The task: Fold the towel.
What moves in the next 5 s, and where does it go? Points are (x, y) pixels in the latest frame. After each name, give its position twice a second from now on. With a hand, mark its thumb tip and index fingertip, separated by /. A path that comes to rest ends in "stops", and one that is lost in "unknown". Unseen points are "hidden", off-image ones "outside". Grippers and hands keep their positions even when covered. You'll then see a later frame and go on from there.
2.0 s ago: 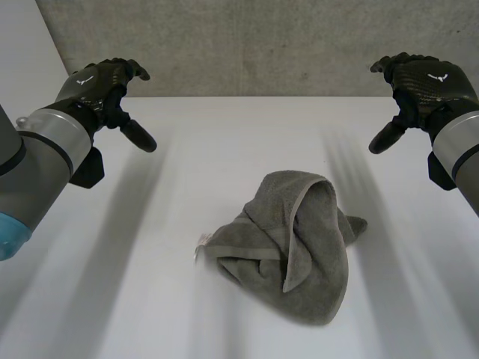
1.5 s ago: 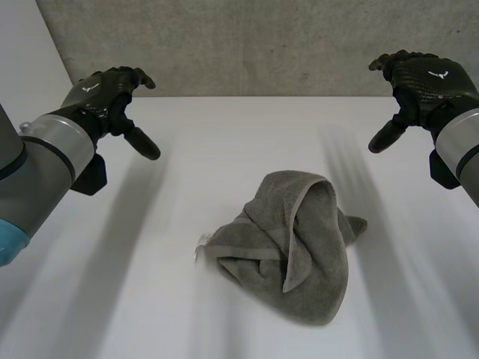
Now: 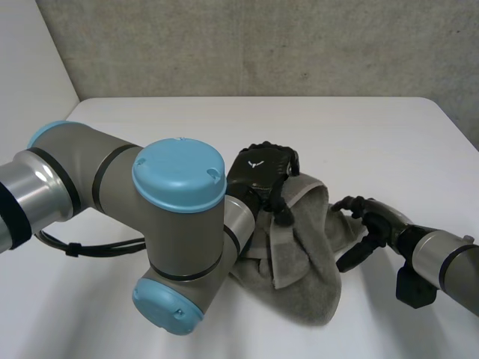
gray towel: (286, 245) (281, 245) (275, 246) (271, 246) (266, 245) (266, 247) (239, 215) (230, 236) (233, 233) (249, 223) (253, 226)
left robot hand: (288, 222)/(296, 174) (261, 213)/(269, 177) (241, 207)/(251, 179) (227, 196)/(236, 172) (213, 185)/(221, 165) (216, 199)/(226, 178) (164, 142)/(169, 122) (168, 199)/(171, 163) (171, 223)/(182, 164) (177, 245)/(196, 194) (169, 225)/(176, 202)
right robot hand: (340, 268)/(332, 209) (332, 261)/(325, 197) (309, 271)/(301, 205) (296, 279)/(286, 214) (282, 286)/(270, 222) (288, 260)/(275, 248) (320, 152)/(310, 141) (305, 279)/(269, 209) (304, 265)/(282, 238) (340, 200)/(329, 178) (345, 210)/(331, 189)

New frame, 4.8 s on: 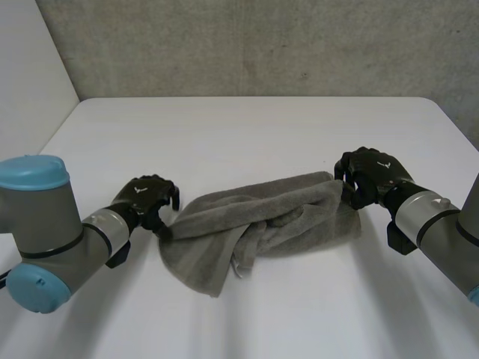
gray towel: (255, 224) (251, 230) (273, 86) (262, 129) (250, 172) (246, 189) (248, 188) (249, 187) (247, 191) (247, 191) (254, 176)
left robot hand: (168, 236)/(176, 209) (171, 207)/(177, 191) outside outside (157, 234)/(169, 217) (142, 223)/(153, 205) (118, 204)/(127, 186) (93, 185)/(100, 167) (88, 185)/(94, 167) (88, 188)/(94, 171) (84, 146)/(94, 130)
right robot hand: (349, 200)/(338, 179) (339, 225)/(320, 203) outside outside (373, 209)/(357, 186) (375, 213)/(360, 192) (380, 219)/(364, 201) (385, 225)/(369, 210) (373, 237)/(360, 221) (379, 244)/(365, 224) (430, 150)/(422, 136)

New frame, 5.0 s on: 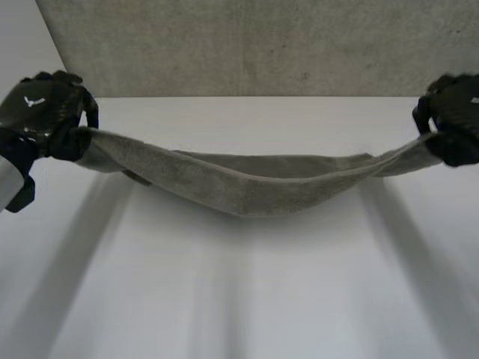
gray towel: (254, 175) (257, 188) (258, 179) (259, 176) (258, 194) (259, 202) (264, 194) (266, 182) (267, 199) (265, 209) (260, 212)
left robot hand: (84, 144)/(94, 128) (97, 149)/(107, 134) (111, 132)/(121, 118) (112, 133)/(120, 122) (113, 163)/(121, 152) (123, 172)/(131, 162) (110, 155)/(118, 145) (101, 130)/(109, 121) (103, 145)/(111, 137) (119, 172)/(126, 159) (131, 180)/(139, 167)
right robot hand: (432, 146)/(424, 132) (415, 139)/(404, 124) (400, 113)/(389, 97) (403, 109)/(395, 94) (406, 144)/(397, 132) (401, 160)/(392, 148) (421, 143)/(413, 133) (440, 119)/(432, 109) (429, 145)/(419, 133) (406, 163)/(396, 150) (391, 179)/(379, 161)

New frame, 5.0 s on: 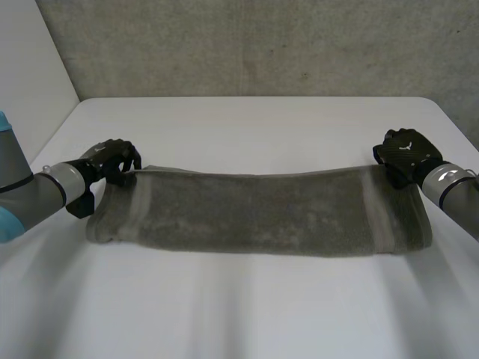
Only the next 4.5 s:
gray towel: (260, 212) (256, 214) (256, 214) (256, 214) (255, 213) (299, 218) (315, 222) (292, 223) (284, 224) (286, 224)
left robot hand: (131, 179)/(138, 168) (135, 197)/(147, 148) (137, 194)/(147, 161) (139, 191)/(147, 173) (145, 195)/(152, 173) (150, 204)/(159, 156) (154, 208)/(165, 145) (161, 206)/(173, 144) (178, 214)/(192, 152) (201, 228)/(220, 167)
right robot hand: (391, 179)/(379, 162) (402, 188)/(376, 132) (412, 217)/(386, 168) (421, 246)/(396, 203) (425, 250)/(402, 218) outside outside (298, 202)/(259, 144) (322, 222)/(288, 173) (363, 255)/(337, 221)

